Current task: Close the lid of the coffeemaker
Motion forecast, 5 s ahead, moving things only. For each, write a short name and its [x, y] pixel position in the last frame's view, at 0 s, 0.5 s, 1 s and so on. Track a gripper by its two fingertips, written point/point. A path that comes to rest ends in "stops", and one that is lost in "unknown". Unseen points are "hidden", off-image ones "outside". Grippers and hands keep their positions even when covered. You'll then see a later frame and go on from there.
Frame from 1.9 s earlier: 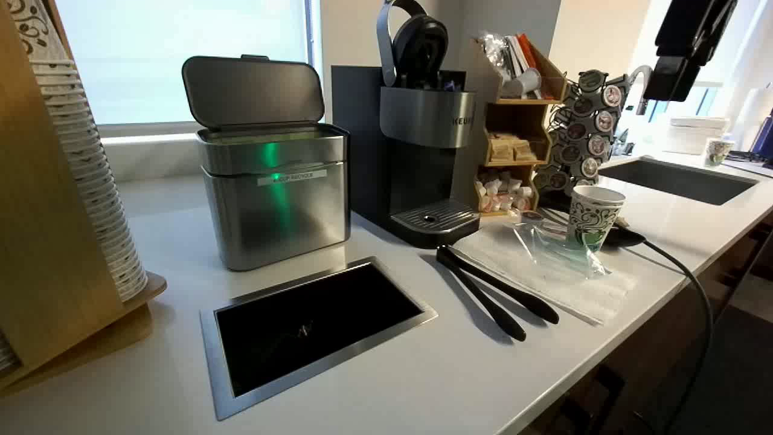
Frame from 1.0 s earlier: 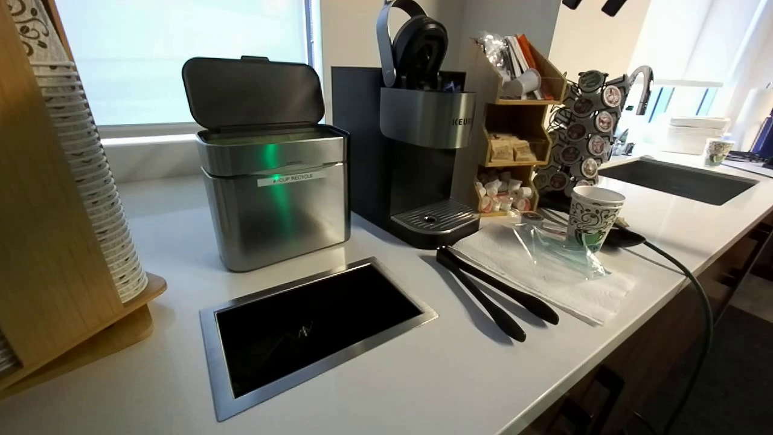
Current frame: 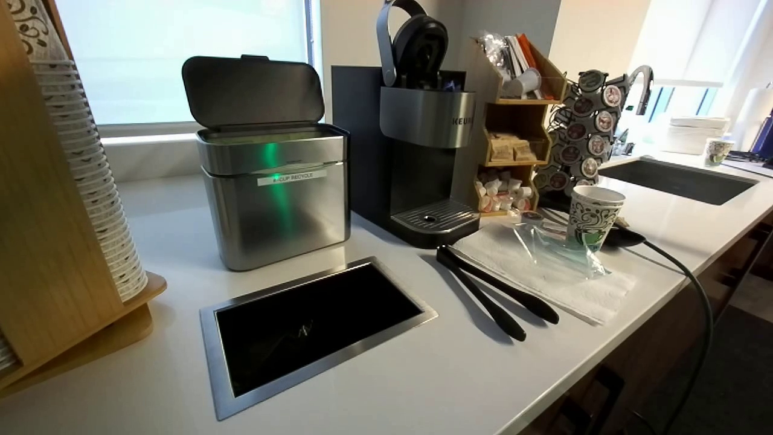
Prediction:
black robot gripper: outside outside outside outside outside outside outside [399, 0]/[432, 4] outside outside [460, 10]/[498, 13]

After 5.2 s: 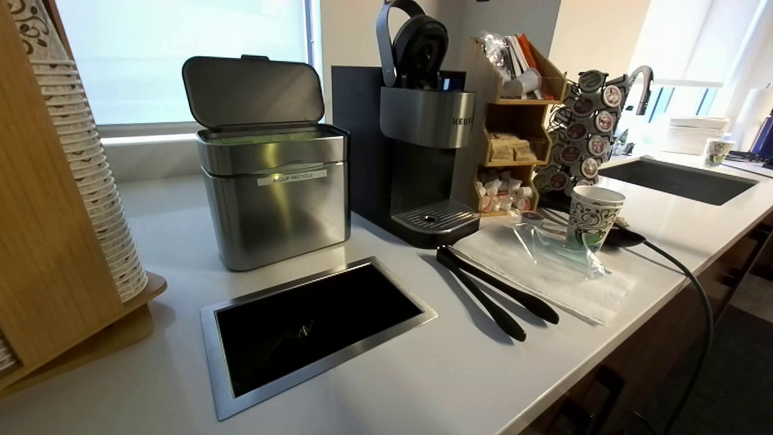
coffeemaker lid with silver handle: [413, 46] [413, 46] [413, 46] [413, 46] [413, 46] [413, 46] [415, 46] [426, 49] [435, 56] [435, 57] [435, 67]
black robot gripper: [447, 0]/[483, 1] outside outside outside outside outside [373, 1]/[408, 16] [401, 0]/[435, 16] [429, 0]/[464, 22] [431, 5]/[465, 26] [431, 26]/[465, 46]

